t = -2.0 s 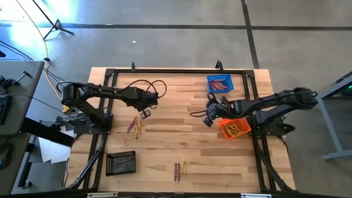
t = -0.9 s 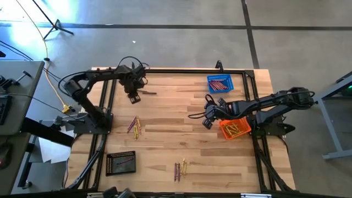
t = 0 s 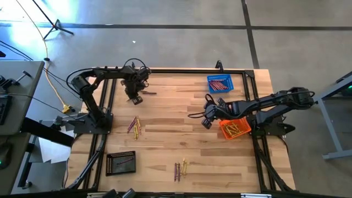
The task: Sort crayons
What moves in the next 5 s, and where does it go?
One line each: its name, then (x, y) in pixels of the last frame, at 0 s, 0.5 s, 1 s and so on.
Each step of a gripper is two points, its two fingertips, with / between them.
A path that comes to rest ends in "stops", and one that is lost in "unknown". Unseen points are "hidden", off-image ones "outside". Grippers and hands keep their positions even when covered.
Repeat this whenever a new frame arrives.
yellow crayon: (133, 97) (154, 91) (172, 98) (178, 103) (181, 107) (181, 106) (196, 105) (220, 118) (232, 127) stops
robot's left gripper: (132, 100)/(132, 100) (155, 91)/(155, 91) (173, 97)/(173, 97) (180, 106)/(180, 106) (183, 106)/(183, 106) (183, 106)/(183, 106) (183, 105)/(183, 107) (180, 105)/(181, 108) (180, 104)/(181, 108) (163, 98)/(165, 101) (152, 93)/(154, 95)
robot's right gripper: (203, 114)/(205, 111) (193, 106)/(195, 104) (182, 105)/(183, 101) (180, 108)/(182, 102) (180, 107)/(182, 102) (181, 104)/(181, 103) (189, 98)/(189, 97) (226, 117)/(226, 117) (231, 120)/(233, 118) (210, 116)/(212, 114) (200, 116)/(202, 113)

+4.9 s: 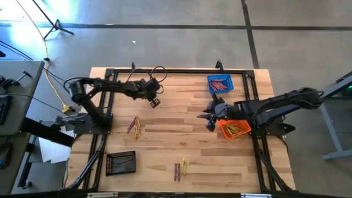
purple crayon: hidden hidden hidden (149, 93) (148, 94) (150, 97) (140, 122) (131, 144) (126, 154) (122, 163) (122, 164)
robot's left gripper: (153, 93)/(155, 95) (155, 91)/(156, 94) (154, 95)/(155, 97) (152, 95)/(153, 97) (150, 97)/(152, 99) (153, 98)/(153, 98) (165, 109)/(165, 109) (132, 144)/(132, 144) (119, 156)/(119, 157) (120, 154)/(121, 156) (145, 121)/(146, 123)
robot's right gripper: (201, 115)/(202, 112) (200, 123)/(201, 120) (200, 125)/(201, 122) (199, 125)/(201, 122) (199, 125)/(201, 122) (199, 125)/(201, 122) (199, 125)/(200, 122) (196, 121)/(196, 117) (194, 119)/(195, 115) (194, 119)/(195, 115) (194, 115)/(195, 112)

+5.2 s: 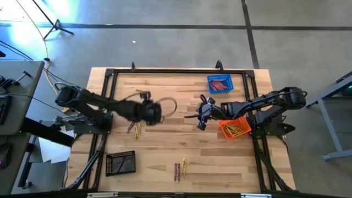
robot's left gripper: (155, 102)/(156, 105) (151, 96)/(151, 98) (148, 99)/(148, 101) (146, 95)/(145, 97) (145, 93)/(145, 95) (147, 91)/(147, 93) (144, 93)/(144, 95) (141, 90)/(142, 94) (141, 92)/(142, 96) (142, 95)/(142, 96) (142, 95)/(142, 95)

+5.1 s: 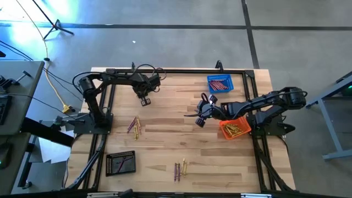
yellow crayon: hidden hidden (180, 97) (181, 97) (178, 98) (177, 101) (178, 103) (178, 104) (177, 105) (177, 104) (178, 102)
robot's left gripper: (143, 95)/(143, 95) (154, 100)/(154, 100) (179, 98)/(179, 98) (180, 98)/(180, 98) (180, 98)/(180, 98) (177, 100)/(177, 100) (179, 106)/(179, 106) (179, 105)/(179, 105) (177, 107)/(177, 107) (177, 106)/(177, 106) (178, 102)/(178, 102)
robot's right gripper: (195, 110)/(197, 107) (194, 111)/(196, 108) (194, 111)/(196, 108) (194, 105)/(196, 102) (196, 98)/(198, 96) (196, 97)/(199, 95) (193, 96)/(196, 94) (190, 95)/(193, 94) (184, 94)/(185, 92) (181, 101)/(182, 99) (181, 105)/(181, 102)

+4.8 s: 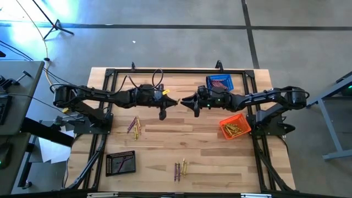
yellow crayon: (177, 102) (179, 101) (179, 103) (180, 103) (180, 104) (180, 103) (195, 104) hidden hidden hidden (234, 129)
robot's left gripper: (178, 103)/(178, 103) (179, 102)/(179, 103) (179, 105)/(179, 105) (180, 105)/(180, 106) (180, 106)/(180, 106) (180, 103)/(180, 103) (179, 100)/(180, 102) (178, 96)/(179, 99) (177, 94)/(178, 97) (174, 101)/(175, 104) (155, 114)/(156, 117)
robot's right gripper: (181, 103)/(182, 100) (180, 106)/(181, 103) (180, 106)/(181, 102) (180, 104)/(180, 101) (178, 102)/(179, 99) (179, 101)/(179, 100) (191, 98)/(191, 97) (221, 118)/(222, 118) (236, 124)/(237, 123) (223, 125)/(225, 122) (200, 133)/(200, 129)

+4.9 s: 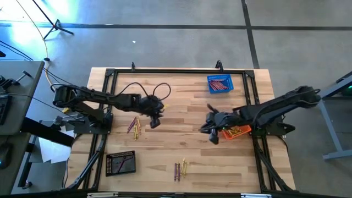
dark pink crayon: (133, 123) (133, 123) (133, 123) (133, 123) (132, 123) (132, 124) (143, 118) (157, 110) (172, 103) (175, 109) (178, 112)
robot's left gripper: (162, 113)/(163, 116) (127, 114)/(129, 117) (131, 119)/(133, 121) (135, 117)/(137, 119) (133, 118)/(135, 120) (132, 120)/(133, 121) (132, 113)/(132, 113) (155, 94)/(155, 94) (173, 100)/(173, 100) (178, 109)/(178, 109) (179, 111)/(179, 111)
robot's right gripper: (201, 131)/(202, 128) (199, 133)/(200, 130) (199, 131)/(199, 128) (197, 131)/(198, 128) (197, 131)/(198, 128) (197, 132)/(198, 128) (195, 130)/(196, 126) (187, 117)/(189, 114) (182, 115)/(183, 112) (177, 119)/(178, 112) (169, 116)/(171, 110)

